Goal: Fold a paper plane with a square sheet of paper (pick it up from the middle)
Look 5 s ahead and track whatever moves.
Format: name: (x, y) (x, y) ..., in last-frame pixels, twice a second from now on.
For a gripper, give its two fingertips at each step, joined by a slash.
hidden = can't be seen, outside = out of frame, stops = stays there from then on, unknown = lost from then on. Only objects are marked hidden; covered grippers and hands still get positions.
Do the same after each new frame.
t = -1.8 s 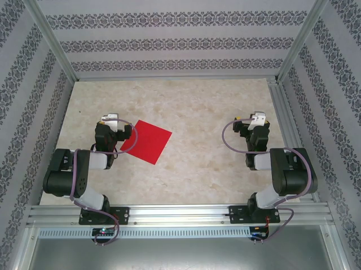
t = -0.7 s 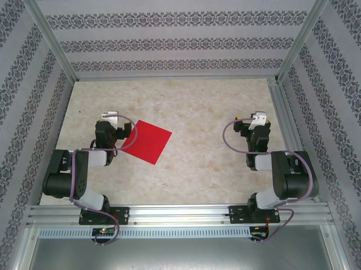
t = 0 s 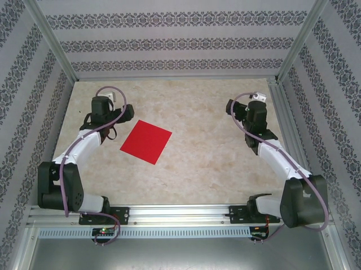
red paper sheet: (146, 142) (146, 142) (153, 143) (160, 144) (168, 146) (168, 146) (177, 151) (180, 151) stops
robot's left gripper: (104, 111)/(123, 107) (120, 138)/(139, 135) (125, 145)/(143, 142) (146, 152)/(164, 146) (129, 139)/(144, 128) (115, 142)/(131, 131) stops
robot's right gripper: (229, 103)/(248, 108) (219, 112)/(235, 120) (211, 115)/(226, 122) (203, 122)/(219, 128) (175, 137)/(187, 138) (158, 151)/(167, 150) (172, 161)/(181, 157) (169, 154)/(187, 147) (170, 155)/(187, 148) stops

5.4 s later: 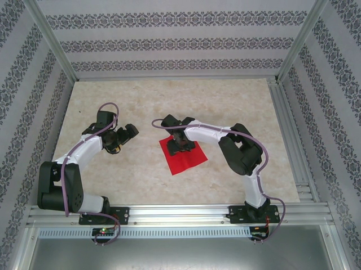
red paper sheet: (183, 150) (175, 144) (176, 140) (181, 143) stops
robot's left gripper: (114, 144)/(130, 133) (117, 144)/(132, 133) (138, 139)/(149, 133) (162, 136)/(168, 133) (171, 136)/(172, 136) (172, 138)/(172, 138) (173, 138)/(173, 138) (171, 134)/(174, 133) (163, 127)/(169, 125) (163, 130)/(168, 128) (167, 132)/(170, 131)
robot's right gripper: (173, 155)/(185, 150) (168, 143)/(173, 143) (174, 140)/(179, 142) (179, 142)/(185, 144) (180, 142)/(185, 144) (180, 142)/(187, 144) (180, 141)/(191, 143) (182, 144)/(189, 145) stops

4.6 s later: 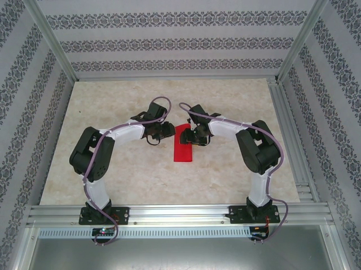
robot's left gripper: (163, 130)/(168, 129) (168, 133)/(170, 133) (171, 135)/(172, 135) stops
robot's right gripper: (181, 145)/(190, 146) (181, 145)/(190, 146) (181, 146)/(190, 146) (181, 146)/(190, 146) (181, 144)/(191, 145) (180, 138)/(185, 139) (186, 148)/(188, 149) (186, 150)/(187, 150) (187, 158)/(188, 158) (187, 157)/(189, 158) (183, 137)/(185, 137)

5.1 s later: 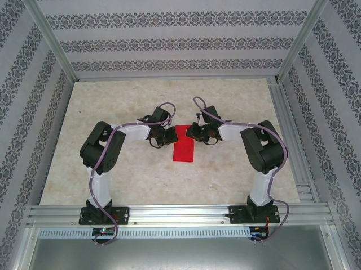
robot's right gripper: (185, 136)/(187, 137) (188, 135)/(190, 136) (185, 128)/(187, 129) (187, 125)/(189, 127) (183, 147)/(186, 148) (182, 146)/(184, 147) (180, 143)/(181, 143) (181, 141)/(183, 142) (179, 150)/(181, 151) (178, 151)/(180, 152) (178, 158)/(180, 159)

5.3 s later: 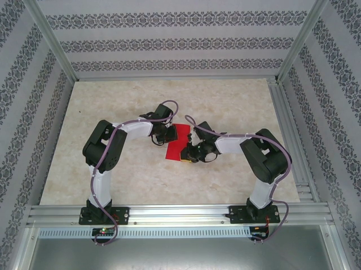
robot's left gripper: (170, 136)/(171, 136) (170, 136)/(171, 136) (171, 136)/(172, 136) (178, 140)/(180, 139) (181, 152)/(183, 151) stops
robot's right gripper: (179, 161)/(181, 162) (182, 145)/(184, 145) (182, 135)/(184, 136) (186, 135)/(188, 136) (186, 135)/(188, 136) (185, 140)/(186, 140) (183, 149)/(183, 149) (184, 145)/(184, 145) (190, 134)/(190, 134) (191, 126)/(192, 126) (194, 122)/(197, 123)

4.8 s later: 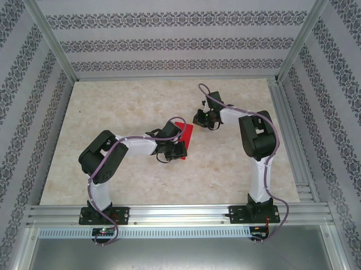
robot's left gripper: (181, 151)/(182, 151) (174, 144)/(183, 142) (154, 147)/(168, 142) (156, 149)/(170, 144) (160, 151)/(174, 146) (163, 149)/(174, 145) (161, 150)/(173, 146) (161, 149)/(173, 145) (166, 148)/(175, 145) (171, 145)/(180, 141) (170, 146)/(180, 143)
robot's right gripper: (193, 123)/(194, 124) (194, 127)/(200, 129) (182, 132)/(188, 133) (183, 130)/(189, 131) stops

